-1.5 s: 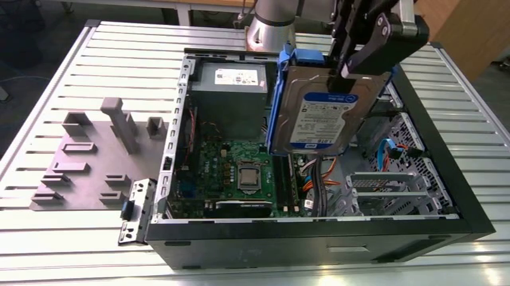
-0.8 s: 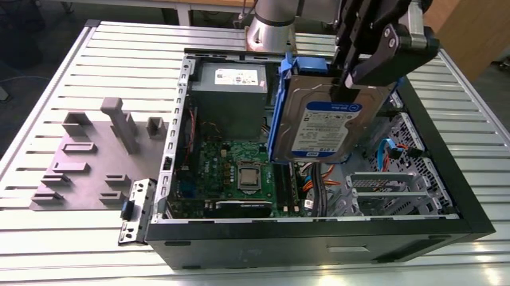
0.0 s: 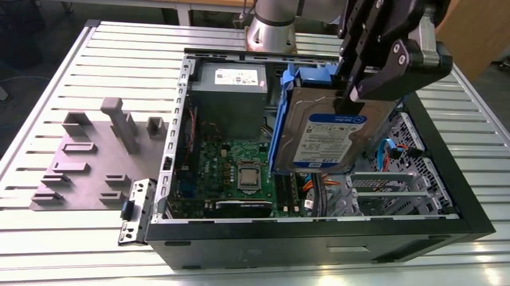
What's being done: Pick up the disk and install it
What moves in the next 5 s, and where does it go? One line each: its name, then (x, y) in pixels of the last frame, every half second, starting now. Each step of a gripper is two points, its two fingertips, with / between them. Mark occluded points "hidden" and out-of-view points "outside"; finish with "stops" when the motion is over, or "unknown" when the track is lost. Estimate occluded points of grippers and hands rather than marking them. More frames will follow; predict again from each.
hard drive in blue caddy: (331, 127) (331, 129) (332, 131) (333, 133) (335, 134) (343, 134) (351, 135) (359, 135) (367, 136) stops
gripper: (342, 91)/(347, 110) (344, 97)/(349, 116) (344, 98)/(349, 117) (344, 98)/(349, 117) (346, 98)/(352, 117) (354, 98)/(360, 117) (364, 99)/(370, 118) (373, 100)/(380, 119) (380, 102)/(388, 120) stops

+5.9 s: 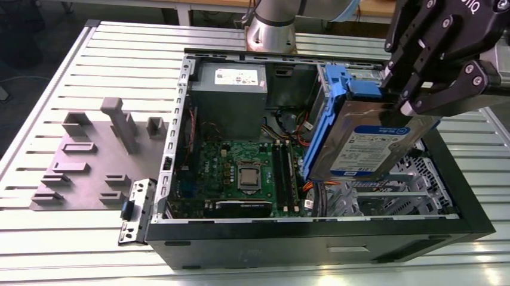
hard drive in blue caddy: (371, 137) (379, 137) (388, 137) (396, 138) (404, 139) (409, 140) (413, 142) (418, 143) (422, 145) (425, 147) (426, 148)
gripper: (385, 102)/(392, 121) (390, 103)/(398, 121) (399, 103)/(408, 122) (410, 104)/(419, 123) (421, 105)/(430, 123) (429, 106)/(439, 124) (437, 107)/(447, 125) (441, 110)/(451, 128) (444, 113)/(454, 131) (446, 116)/(456, 134) (446, 117)/(456, 134)

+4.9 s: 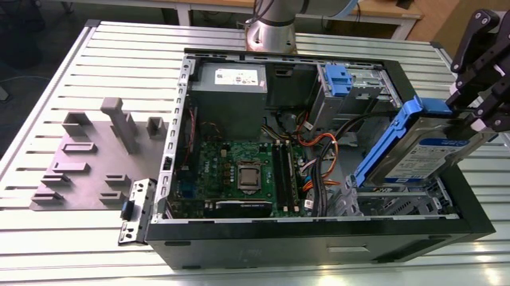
hard drive in blue caddy: (426, 148) (425, 148) (424, 149) (422, 150) (421, 151) (420, 152) (418, 154) (415, 157) (411, 160) (408, 164) (405, 167)
gripper: (446, 117)/(456, 134) (445, 117)/(455, 134) (443, 118)/(454, 135) (441, 120)/(451, 137) (440, 121)/(450, 139) (438, 123)/(448, 140) (438, 123)/(448, 141) (434, 128)/(443, 145) (429, 132)/(438, 149) (425, 137)/(434, 154) (421, 141)/(429, 158)

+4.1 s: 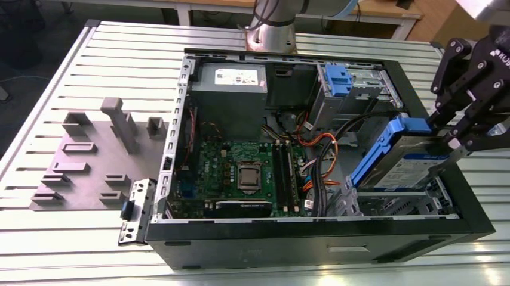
hard drive in blue caddy: (410, 161) (407, 165) (404, 168) (401, 171) (398, 174) (395, 178) (392, 180) (389, 183) (386, 187) (384, 189) (382, 191)
gripper: (428, 133)/(437, 150) (424, 138)/(433, 155) (420, 142)/(428, 159) (416, 146)/(424, 163) (412, 150)/(420, 167) (408, 154)/(416, 170) (405, 158)/(412, 174) (402, 162)/(408, 177) (398, 165)/(405, 181) (395, 168)/(401, 184) (395, 168)/(401, 184)

